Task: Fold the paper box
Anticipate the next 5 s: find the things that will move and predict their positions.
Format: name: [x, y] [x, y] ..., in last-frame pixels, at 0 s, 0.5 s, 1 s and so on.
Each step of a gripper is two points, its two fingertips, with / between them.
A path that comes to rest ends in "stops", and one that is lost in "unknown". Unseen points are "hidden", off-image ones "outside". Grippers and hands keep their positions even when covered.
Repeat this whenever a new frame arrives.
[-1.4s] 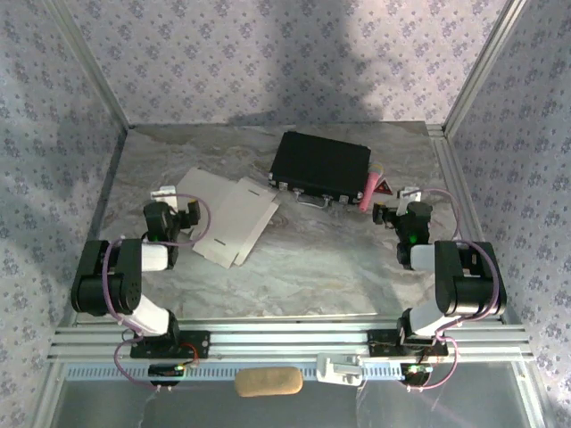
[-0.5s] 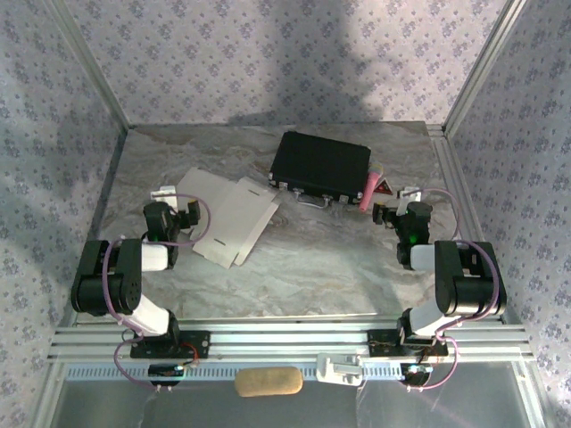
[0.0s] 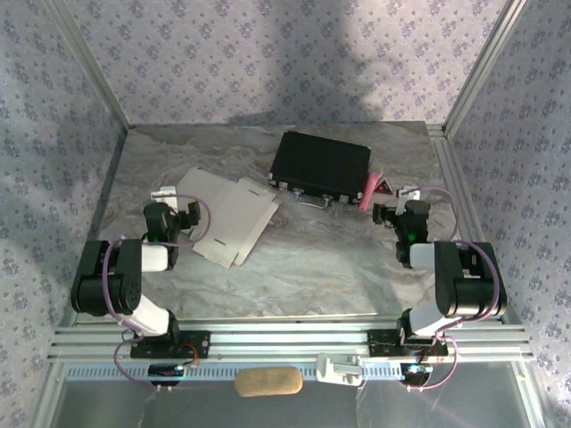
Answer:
white cardboard box blank: [221, 213] [221, 213] [221, 213] [221, 213] [221, 213] [218, 212] [211, 210] stops
robot's left gripper: [160, 205]/[191, 202] [159, 193]/[194, 188] [157, 250]/[178, 234] [161, 237]/[175, 224] [158, 229]/[169, 218] [162, 232]/[172, 223] [163, 231]/[175, 220] [160, 209]/[176, 198] [152, 217]/[162, 208] [153, 223]/[162, 213] [154, 223]/[163, 214]
robot's right gripper: [381, 204]/[411, 205] [381, 163]/[416, 168] [316, 248]/[346, 251] [273, 244]/[294, 249] [254, 227]/[266, 235] [249, 220]/[258, 229] [250, 222]/[250, 222] [246, 211]/[251, 218] [251, 219]/[260, 229] [247, 215]/[255, 225] [244, 211]/[251, 220]

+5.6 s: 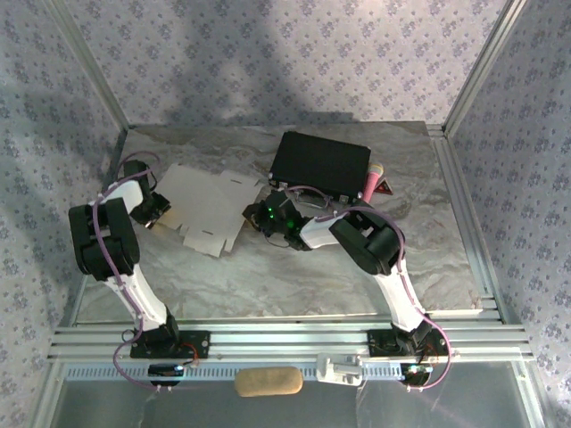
white cardboard box blank: [206, 206] [211, 193] [239, 162] [252, 158] [261, 157] [263, 171] [287, 192] [291, 215] [294, 232] stops
robot's left gripper: [156, 222]/[164, 213] [174, 177]/[192, 167] [231, 197]/[254, 208] [208, 188]/[233, 196] [229, 188]/[229, 189] [219, 167]/[220, 168] [247, 194]/[248, 195] [255, 210]/[255, 210] stops
robot's right gripper: [244, 213]/[245, 214] [239, 197]/[239, 197] [247, 152]/[247, 152] [260, 149]/[260, 149] [263, 149]/[263, 150] [293, 115]/[306, 131] [347, 142]/[362, 157] [308, 180]/[322, 196] [294, 174]/[301, 194] [289, 171]/[292, 182] [287, 177]/[288, 183]

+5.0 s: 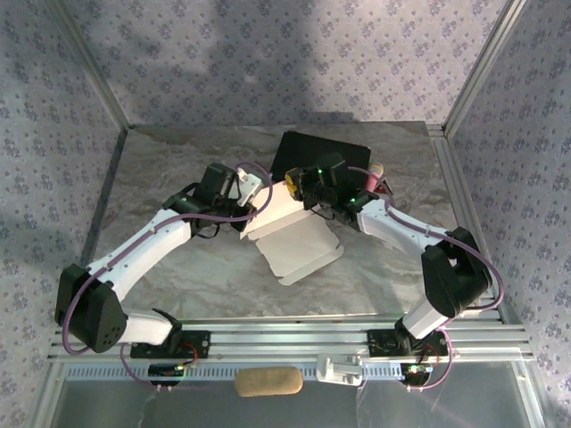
white cardboard box blank: [291, 230] [288, 233] [289, 231] [290, 234] [289, 233] [288, 233] [289, 232] [294, 227] [298, 221] [305, 219] [307, 218]
robot's left gripper: [252, 211]/[253, 211] [250, 213]/[251, 213] [249, 210]/[252, 212] [242, 195]/[257, 191] [255, 207]/[268, 197] [259, 208]/[274, 198] [264, 203]/[278, 194] [228, 226]/[230, 225] [248, 219]/[249, 217] [264, 216]/[266, 212] [271, 215]/[274, 209]
robot's right gripper: [287, 177]/[288, 183] [286, 183]/[287, 190] [285, 187]/[285, 188] [287, 189]/[287, 189] [284, 189]/[284, 189] [284, 189]/[284, 190] [286, 190]/[286, 190] [306, 178]/[306, 178] [315, 177]/[315, 177] [321, 178]/[321, 178] [324, 174]/[324, 174]

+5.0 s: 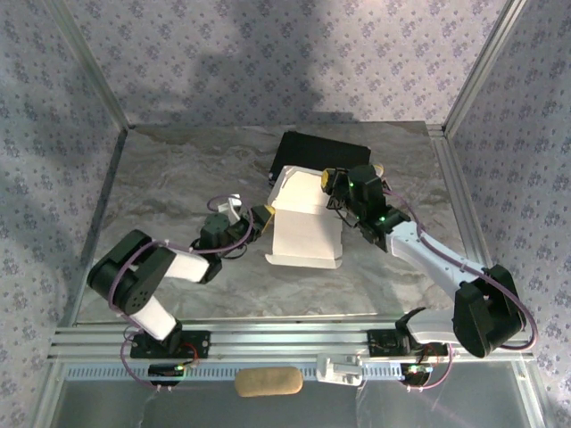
white cardboard box blank: [307, 218] [302, 235] [305, 238] [308, 241] [311, 244] [313, 247] [308, 247] [299, 244] stops
robot's left gripper: [271, 215]/[273, 210] [225, 222]/[232, 214] [225, 229]/[230, 227] [252, 231]/[258, 232] [250, 239]/[258, 241] [255, 240]/[263, 243] [261, 242]/[268, 247] [256, 240]/[264, 245] [249, 237]/[256, 241] stops
robot's right gripper: [324, 174]/[324, 175] [302, 192]/[302, 192] [294, 199]/[294, 199] [294, 202]/[294, 202] [293, 206]/[293, 206] [293, 207]/[293, 208] [293, 208]/[293, 208] [287, 213]/[287, 214] stops

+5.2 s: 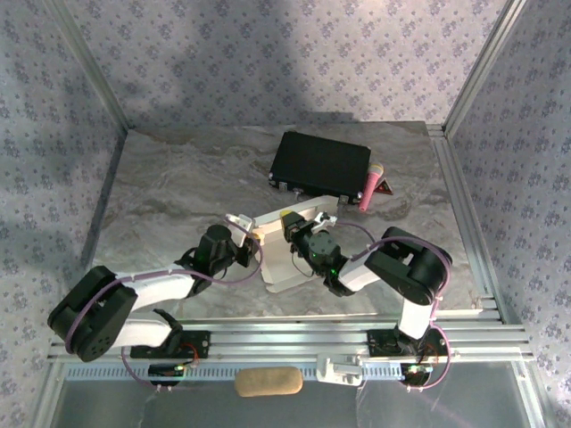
robot's left gripper: [252, 235]/[258, 237] [253, 232]/[259, 235] [255, 229]/[257, 230] [256, 227]/[261, 229] [257, 222]/[263, 224] [261, 221]/[261, 221] [262, 222]/[264, 223] [262, 223]/[263, 224] [265, 218]/[269, 219] stops
robot's right gripper: [283, 213]/[283, 213] [282, 212]/[282, 212] [283, 211]/[283, 211] [284, 210]/[284, 210] [285, 210]/[285, 210] [287, 208]/[287, 208] [288, 207]/[288, 207] stops

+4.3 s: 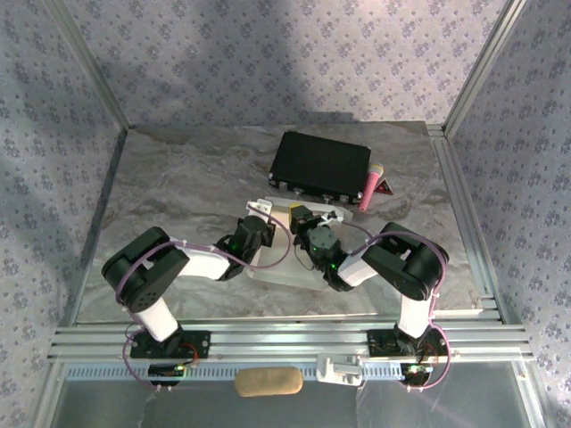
white cardboard box blank: [298, 243] [300, 237] [302, 231] [304, 226] [302, 229] [300, 232] [297, 236] [294, 240] stops
robot's left gripper: [266, 216]/[266, 216] [268, 215]/[268, 215] [270, 215]/[270, 215] [264, 209]/[265, 209] [256, 220]/[256, 220] [257, 221]/[257, 221] stops
robot's right gripper: [291, 207]/[291, 207] [292, 206]/[292, 206] [289, 207]/[289, 216] [321, 191]/[324, 207] [331, 205]/[339, 221] [325, 229]/[336, 242] [333, 250]/[343, 264] [364, 221]/[370, 228] [331, 187]/[340, 195] [324, 192]/[333, 200] [321, 198]/[330, 206]

